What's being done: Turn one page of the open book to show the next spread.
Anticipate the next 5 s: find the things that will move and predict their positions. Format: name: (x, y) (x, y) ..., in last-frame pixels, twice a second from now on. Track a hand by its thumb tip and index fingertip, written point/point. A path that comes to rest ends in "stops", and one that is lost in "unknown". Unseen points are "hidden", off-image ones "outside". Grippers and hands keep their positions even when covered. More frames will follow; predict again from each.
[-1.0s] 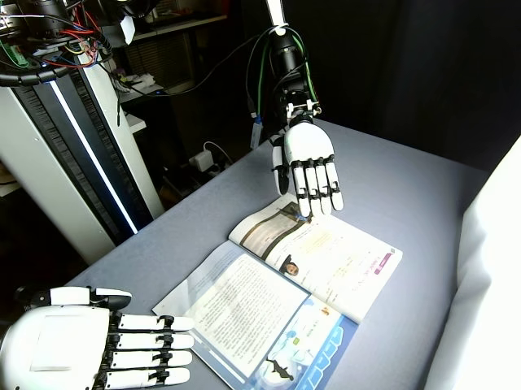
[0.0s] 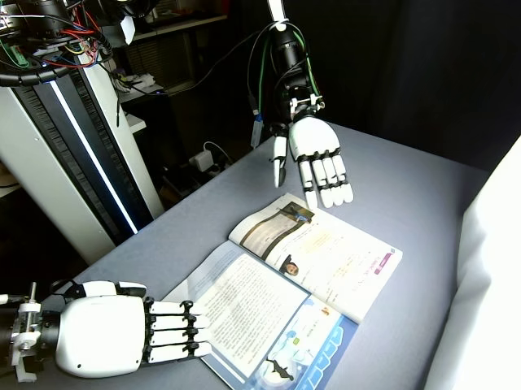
book page with blue illustration: (257, 323) (258, 323) (270, 311) (290, 291) (311, 266) (316, 255) (299, 264) (283, 280) (267, 307) (257, 323) (258, 323)
left robot hand: (146, 290)/(205, 308) (152, 289)/(209, 306) (172, 278)/(228, 291) (202, 260)/(257, 266) (232, 214)/(290, 211) (247, 189)/(310, 178) (240, 194)/(311, 181) (225, 209)/(298, 199) (197, 239)/(265, 240) (171, 271)/(232, 282) (152, 299)/(208, 318)
right robot hand: (278, 186)/(313, 208) (284, 183)/(317, 203) (288, 179)/(321, 197) (291, 175)/(324, 191) (292, 173)/(327, 188) stops

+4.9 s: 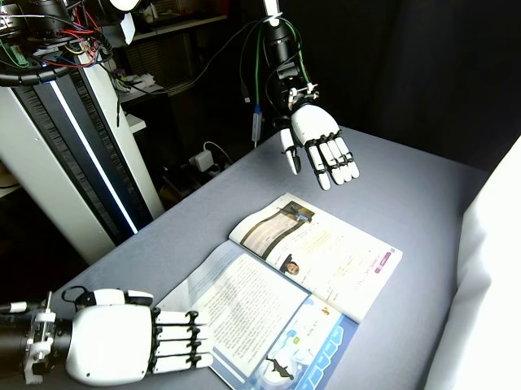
book page with blue illustration: (257, 323) (259, 323) (259, 323) (258, 323) (257, 323) (266, 316) (282, 295) (300, 271) (318, 248) (317, 250) (316, 253)
left robot hand: (152, 299)/(208, 317) (151, 301)/(207, 322) (149, 300)/(206, 322) (144, 292)/(203, 312) (152, 284)/(209, 299) (165, 280)/(220, 292) (191, 245)/(245, 248) (220, 202)/(273, 195) (248, 160)/(301, 142) (235, 183)/(295, 170) (221, 206)/(288, 197)

